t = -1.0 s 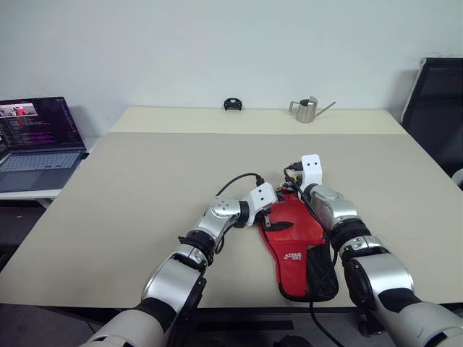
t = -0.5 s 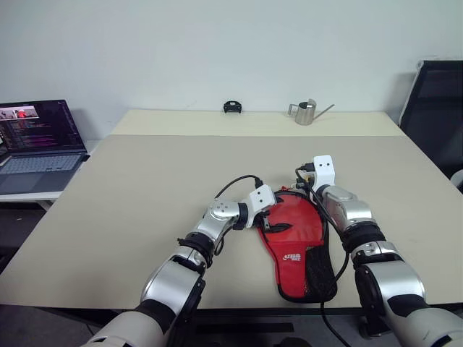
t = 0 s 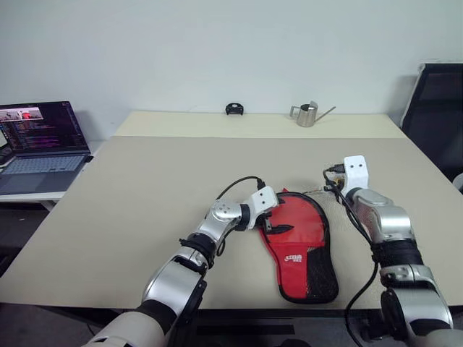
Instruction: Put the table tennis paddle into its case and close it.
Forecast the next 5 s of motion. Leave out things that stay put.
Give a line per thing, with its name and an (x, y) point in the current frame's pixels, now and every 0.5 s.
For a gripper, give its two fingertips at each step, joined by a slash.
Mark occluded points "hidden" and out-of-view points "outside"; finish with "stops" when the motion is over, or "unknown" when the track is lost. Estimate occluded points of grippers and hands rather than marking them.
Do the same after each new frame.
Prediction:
red and black paddle case: (299, 246) (303, 248) (307, 250) (311, 255) (316, 261) (316, 260) (315, 261) (315, 261) (316, 261) (316, 260) (313, 255)
white plush zipper charm: (339, 188) (358, 209) (381, 241) (386, 274) (392, 307) (380, 336) (360, 341) (347, 335) (328, 337) (306, 336) (309, 331)
left gripper: (294, 227)/(285, 201) (299, 229)/(290, 203) (302, 231)/(294, 205) (306, 237)/(298, 210) (311, 243)/(303, 216) (309, 244)/(302, 216) (308, 244)/(301, 216) (309, 244)/(302, 217) (309, 245)/(302, 217) (307, 247)/(302, 219) (277, 233)/(270, 207)
right gripper: (324, 189)/(329, 184) (343, 209)/(348, 205) (362, 236)/(367, 233) (367, 269)/(372, 266) (372, 303)/(377, 300) (362, 340)/(367, 335) (341, 346)/(350, 341) (326, 346)/(341, 330) (323, 339)/(341, 310) (324, 282)/(346, 258) (326, 235)/(344, 216)

